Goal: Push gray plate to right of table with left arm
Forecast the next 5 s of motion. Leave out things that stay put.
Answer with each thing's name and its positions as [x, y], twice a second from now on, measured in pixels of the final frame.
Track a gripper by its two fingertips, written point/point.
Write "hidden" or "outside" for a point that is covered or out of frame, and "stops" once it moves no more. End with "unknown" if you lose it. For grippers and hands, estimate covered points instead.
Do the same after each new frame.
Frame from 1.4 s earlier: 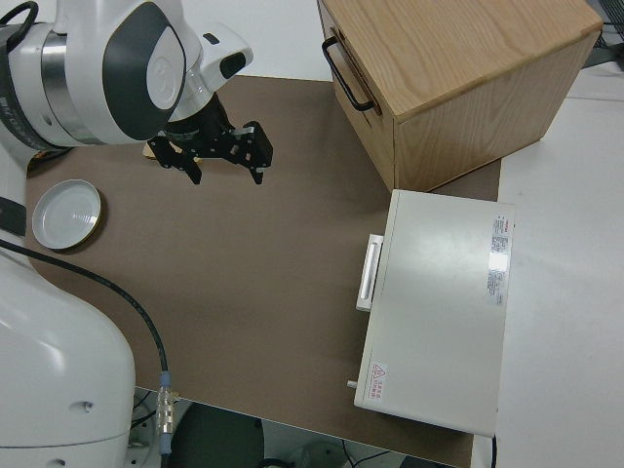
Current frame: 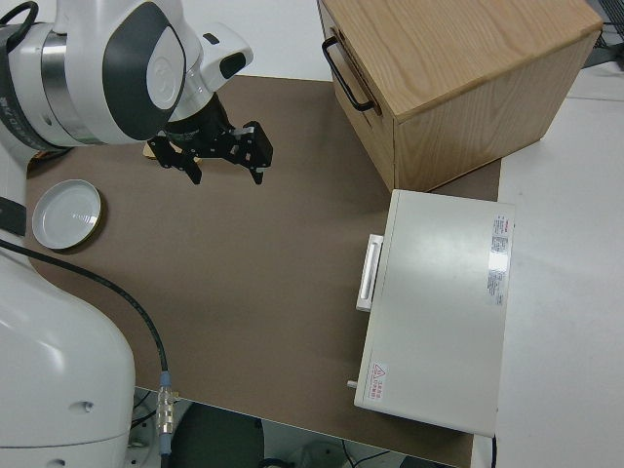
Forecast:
gray plate: [66, 214] [66, 214] [66, 214] [66, 214] [66, 214] [66, 214] [66, 214] [66, 214] [66, 214] [67, 214] [84, 218]
left gripper: outside outside outside outside [3, 201]/[28, 198] [10, 205]/[38, 204] [17, 210]/[47, 210] [23, 212]/[51, 214] [29, 213]/[50, 215] [38, 213]/[44, 214] [55, 217]/[60, 218]

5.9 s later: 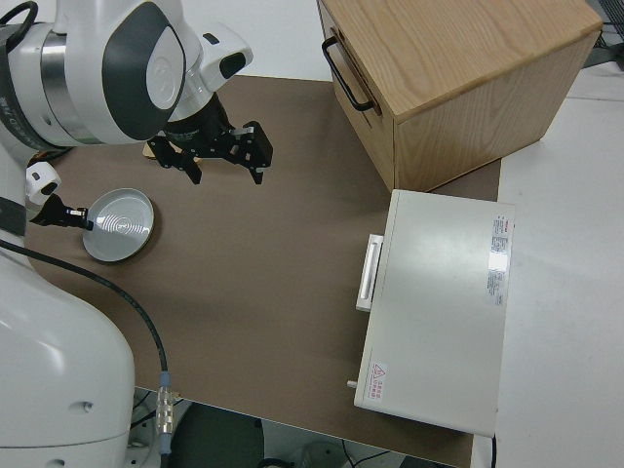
gray plate: [118, 225] [145, 236] [172, 247] [196, 254] [219, 258] [229, 260] stops
left gripper: [87, 226]/[92, 228] [112, 238]/[117, 240] [138, 251]/[143, 252] [161, 258]/[166, 259] [183, 262]/[188, 263] [190, 266]/[201, 265] [187, 270]/[207, 266] [184, 274]/[214, 266] [146, 252]/[181, 248] [104, 228]/[143, 229] [39, 202]/[76, 204]

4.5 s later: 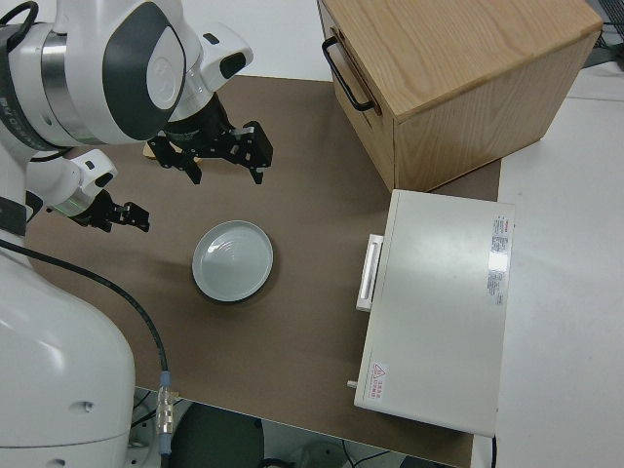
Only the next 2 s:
left gripper: [108, 230]/[147, 230] [43, 204]/[81, 206] outside outside outside

